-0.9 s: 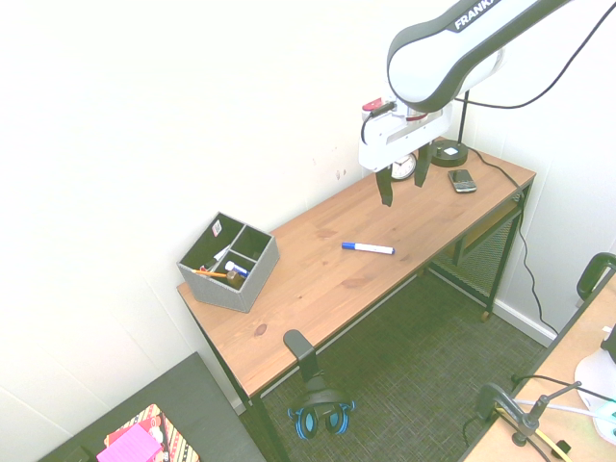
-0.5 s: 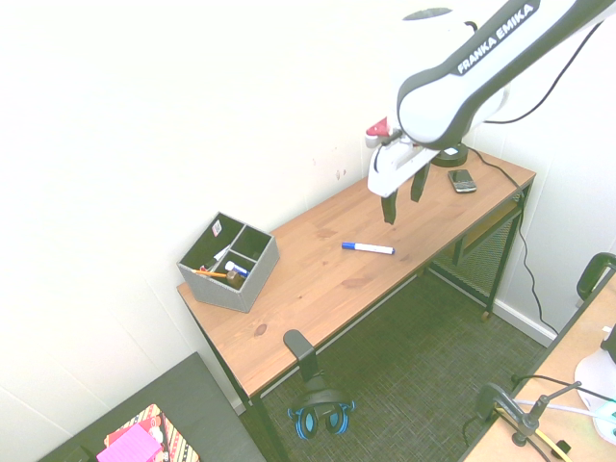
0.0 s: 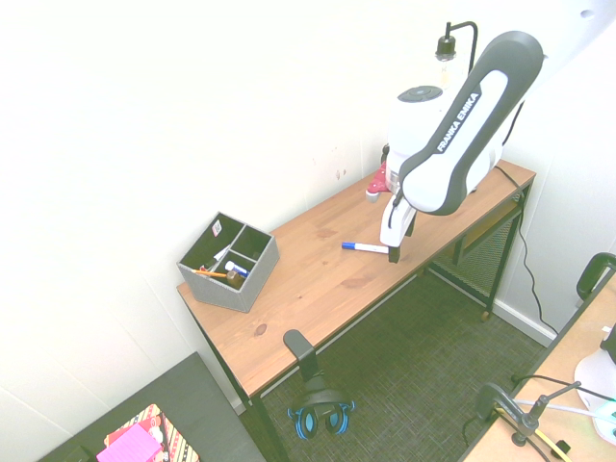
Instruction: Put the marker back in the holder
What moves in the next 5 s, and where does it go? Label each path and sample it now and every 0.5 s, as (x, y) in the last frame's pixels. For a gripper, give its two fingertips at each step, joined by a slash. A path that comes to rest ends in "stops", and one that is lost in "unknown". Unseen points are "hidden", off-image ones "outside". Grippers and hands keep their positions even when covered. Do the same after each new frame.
white marker with blue cap: (369, 248) (369, 248) (369, 248) (369, 248) (369, 244) (367, 239) (332, 235) (287, 238) (269, 244) (263, 246) (258, 248)
robot gripper: (394, 262)/(408, 236) (381, 259)/(394, 235) (379, 258)/(390, 238) (378, 257)/(386, 240) (381, 252)/(385, 243) (379, 246)/(383, 241) (344, 242)/(349, 236) (297, 244)/(303, 239) (276, 250)/(283, 245) (268, 252)/(275, 247) (261, 250)/(270, 244)

